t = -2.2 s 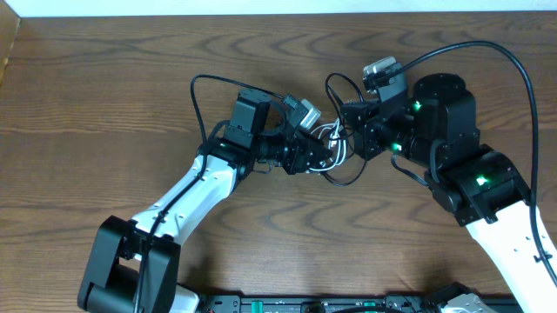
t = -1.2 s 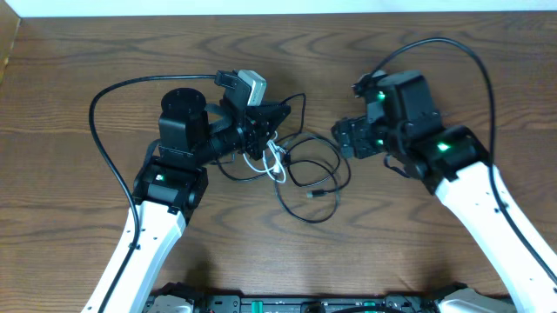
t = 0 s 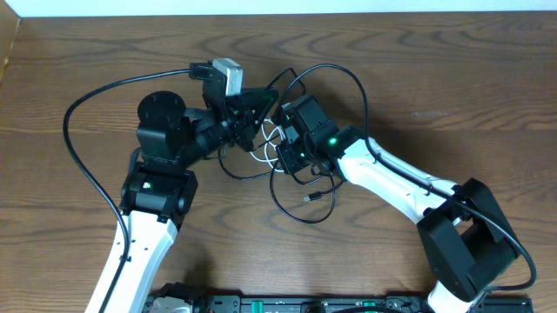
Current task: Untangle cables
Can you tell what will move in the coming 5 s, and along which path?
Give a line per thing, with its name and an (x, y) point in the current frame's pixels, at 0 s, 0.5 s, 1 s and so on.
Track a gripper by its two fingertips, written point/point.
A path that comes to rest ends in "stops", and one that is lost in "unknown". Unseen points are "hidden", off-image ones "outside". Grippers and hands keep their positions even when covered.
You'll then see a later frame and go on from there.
white cable: (272, 146) (298, 138) (348, 131) (387, 136) (429, 157) (502, 176) (503, 141) (503, 130) hidden hidden hidden
shorter black cable: (258, 134) (248, 130) (224, 122) (205, 120) (199, 127) (200, 137) (231, 136) (266, 137) (271, 143) (275, 147) (279, 148)
longer black cable: (305, 181) (307, 181) (311, 183) (321, 185) (328, 185) (320, 178) stops
robot's left gripper: (276, 91)/(277, 91) (252, 94)/(254, 95) (204, 91)/(205, 91) (146, 95)/(148, 94) (137, 97)/(138, 96) (142, 99)/(143, 98) (195, 98)/(197, 98) (251, 111)/(253, 111) (267, 129)/(269, 130) (267, 136)/(269, 136) (273, 134)/(275, 135)
robot's right gripper: (282, 153)/(282, 153) (310, 133)/(310, 133) (409, 120)/(409, 120) (498, 142)/(498, 142) (526, 155)/(526, 155) (506, 141)/(506, 141) (524, 117)/(524, 117) outside outside outside outside

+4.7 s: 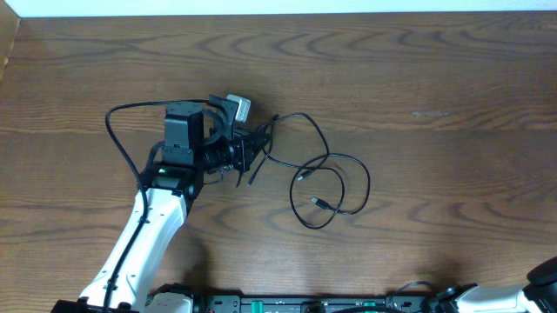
shorter black cable: (275, 147) (281, 149) (281, 149) (281, 149) (281, 149) (281, 149) (281, 149) (281, 147) (282, 144) (282, 146) (286, 151)
robot's left gripper: (267, 135)/(269, 136) (282, 138)/(284, 139) (284, 139)/(286, 140) (283, 138)/(286, 140) (281, 137)/(284, 138) (281, 137)/(284, 138) (281, 137)/(284, 139) (282, 130)/(285, 132) (279, 125)/(283, 128) (269, 125)/(273, 128) (256, 108)/(265, 113)
robot's right gripper: outside outside outside outside outside outside outside (539, 106)/outside (434, 100)/(475, 115) (426, 116)/(475, 125) (433, 144)/(483, 156)

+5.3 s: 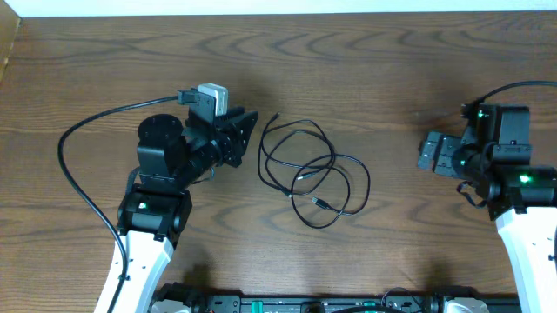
shorter black cable: (293, 158) (293, 158) (293, 158) (293, 158) (293, 158) (293, 158) (293, 158) (293, 153) (291, 143) stops
longer black cable: (320, 178) (320, 178) (320, 178) (320, 178) (320, 178) (320, 178) (321, 177) (319, 170) (318, 155) (323, 151) (330, 155)
robot's left gripper: (245, 110)/(256, 114) (230, 130)/(244, 132) (230, 144)/(244, 146) (229, 150)/(244, 152) (229, 154)/(244, 156) (229, 158)/(243, 159) (229, 161)/(243, 162) (234, 163)/(248, 165) (245, 168)/(264, 174) (280, 163)/(299, 175) (298, 161)/(316, 174)
robot's right gripper: (418, 144)/(465, 154) (374, 154)/(412, 151) (321, 165)/(353, 155) (313, 175)/(350, 169) (317, 173)/(356, 172) (326, 185)/(366, 185) (338, 187)/(361, 185) (349, 166)/(349, 166) (343, 125)/(343, 125) (338, 136)/(338, 136) (333, 136)/(333, 136)

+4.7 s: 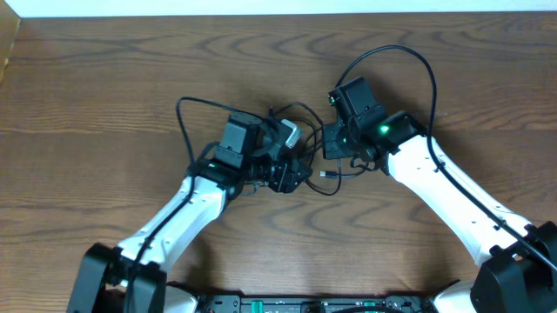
shorter black cable: (292, 141) (295, 145) (297, 149) (298, 152) stops
longer black cable: (326, 154) (333, 155) (341, 156) (357, 166) (365, 172) stops
robot's left gripper: (294, 158)/(312, 172) (301, 160)/(318, 174) (313, 166)/(330, 182) (307, 168)/(325, 183) (302, 173)/(320, 186) (290, 164)/(314, 183) (300, 172)/(319, 195) (305, 169)/(322, 193) (301, 169)/(318, 189) (292, 163)/(310, 181) (300, 170)/(317, 189)
robot's right gripper: (332, 141)/(332, 141) (339, 131)/(339, 131) (346, 134)/(346, 134) (358, 132)/(372, 132) (371, 139)/(420, 140) (378, 142)/(427, 144) (372, 148)/(421, 150) (361, 147)/(407, 148) (378, 149)/(428, 152) (382, 145)/(432, 148) (382, 141)/(432, 143)

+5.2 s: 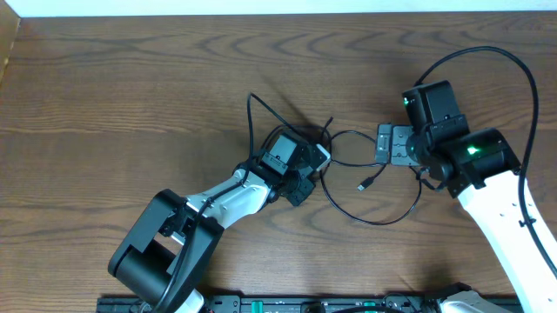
shorter black cable: (298, 154) (264, 145) (253, 140) (260, 139) (260, 140) (259, 143) (257, 143) (253, 143) (252, 143) stops
longer black cable: (366, 172) (330, 155) (308, 144) stops
robot's left gripper: (307, 181)/(309, 183) (280, 166)/(282, 167) (264, 142)/(266, 143) (263, 135)/(265, 136) (252, 127)/(254, 128) (248, 132)/(250, 133) (247, 133)/(249, 134) (237, 131)/(239, 132) (234, 133)/(236, 134) (234, 134)/(236, 134) (228, 136)/(230, 136)
robot's right gripper: (384, 139)/(434, 143) (388, 139)/(438, 143) (376, 143)/(424, 146) (339, 156)/(376, 145) (303, 166)/(333, 148) (279, 180)/(305, 159) (266, 181)/(290, 157) (258, 181)/(284, 157) (265, 186)/(293, 163) (269, 186)/(297, 163) (273, 187)/(300, 162)

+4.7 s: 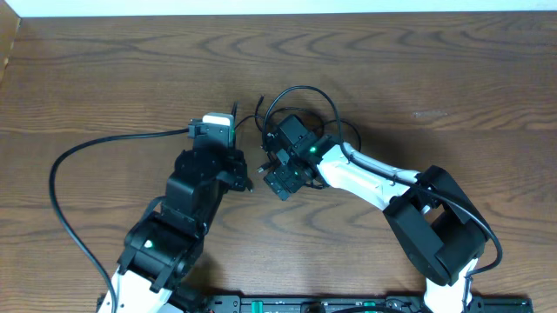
shorter black cable: (250, 145) (248, 146) (250, 145) (251, 145) (253, 144) (261, 145) (273, 153) (261, 158) (236, 166) (212, 161) (221, 159)
longer black cable: (307, 143) (307, 143) (309, 138) (310, 132) (319, 122) (372, 103) (461, 119) (479, 131) (479, 155) (505, 170) (507, 143)
robot's left gripper: (231, 134)/(233, 135) (228, 136)/(230, 136) (228, 138)/(230, 138) (227, 145)/(229, 145) (228, 147)/(231, 147) (234, 146)/(237, 147) (242, 144)/(244, 144) (194, 136)/(196, 136) (138, 144)/(140, 143) (130, 150)/(132, 149) (158, 144)/(160, 143)
robot's right gripper: (273, 186)/(300, 161) (271, 189)/(298, 163) (275, 187)/(289, 172) (291, 178)/(291, 178) (318, 123)/(318, 123) (428, 63)/(428, 63) (516, 72)/(516, 72) outside outside outside outside

